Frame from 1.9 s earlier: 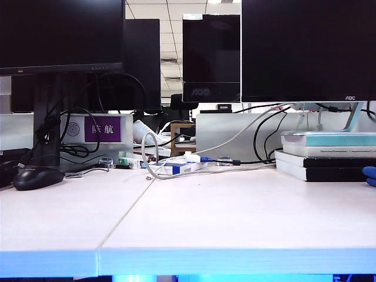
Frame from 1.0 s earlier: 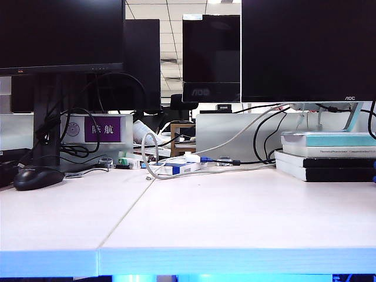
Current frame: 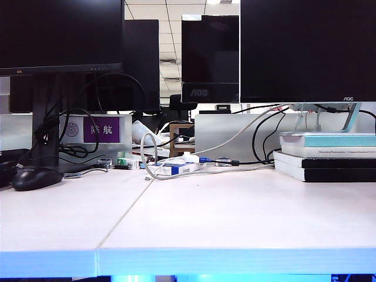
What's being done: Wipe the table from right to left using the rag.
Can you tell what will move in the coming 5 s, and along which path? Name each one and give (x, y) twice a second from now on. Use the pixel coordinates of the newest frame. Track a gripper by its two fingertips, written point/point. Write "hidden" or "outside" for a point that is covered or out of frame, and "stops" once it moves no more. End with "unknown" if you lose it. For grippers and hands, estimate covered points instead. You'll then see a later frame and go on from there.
blue rag: hidden hidden (362, 192) (344, 200) (324, 204) (301, 204) (268, 205) (216, 203) (173, 206) (138, 203) (97, 209)
robot's right gripper: outside outside outside (359, 216)/(362, 217) (323, 215)/(326, 215) (288, 213)/(291, 214) (263, 212)/(266, 213) (212, 206)/(215, 207) (167, 209)/(170, 210) (138, 202)/(142, 203) (94, 206)/(98, 206)

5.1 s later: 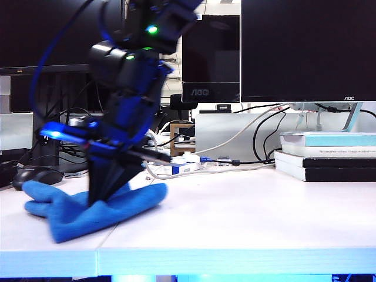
blue rag: (92, 209) (61, 211) (48, 211) (34, 207) (23, 205) (22, 205) (23, 206) (25, 206) (26, 206) (28, 207) (32, 204)
robot's right gripper: (90, 208)/(94, 208) (55, 212)/(59, 212) (34, 211)/(38, 212) outside/(1, 212) outside outside outside outside outside outside outside/(3, 187)

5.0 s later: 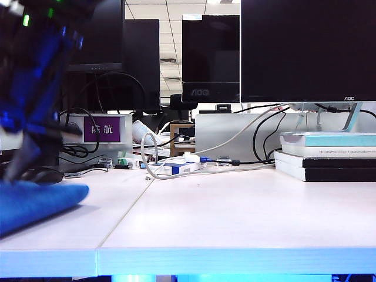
blue rag: (32, 204) (33, 197) (33, 197) (35, 197) (35, 198) (36, 199) (38, 195) (38, 187) (35, 172) (31, 156) (33, 156)
robot's right gripper: outside/(4, 189) outside/(6, 168) outside/(7, 166) outside/(13, 167) outside/(16, 168) outside/(18, 170) outside/(32, 165) outside/(35, 163) outside/(28, 122) outside/(32, 92) outside/(39, 89)

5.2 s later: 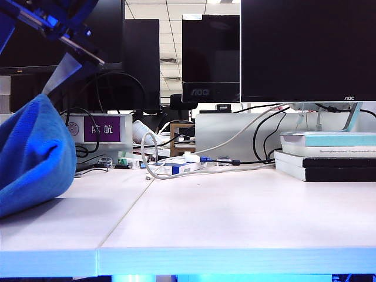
blue rag: (35, 159) (45, 164) (57, 174) (73, 186) (87, 192) (87, 188) (86, 189) (86, 196) stops
robot's left gripper: (4, 167)/(4, 167) (39, 152)/(39, 152) (57, 166)/(57, 166) (78, 206)/(78, 206) (82, 207)/(82, 207) (79, 167)/(79, 167) (74, 56)/(74, 56) outside outside outside outside
robot's right gripper: outside/(43, 96) outside/(48, 107) outside/(57, 112) (25, 110)/(84, 130) (39, 57)/(91, 86) outside outside outside outside outside outside

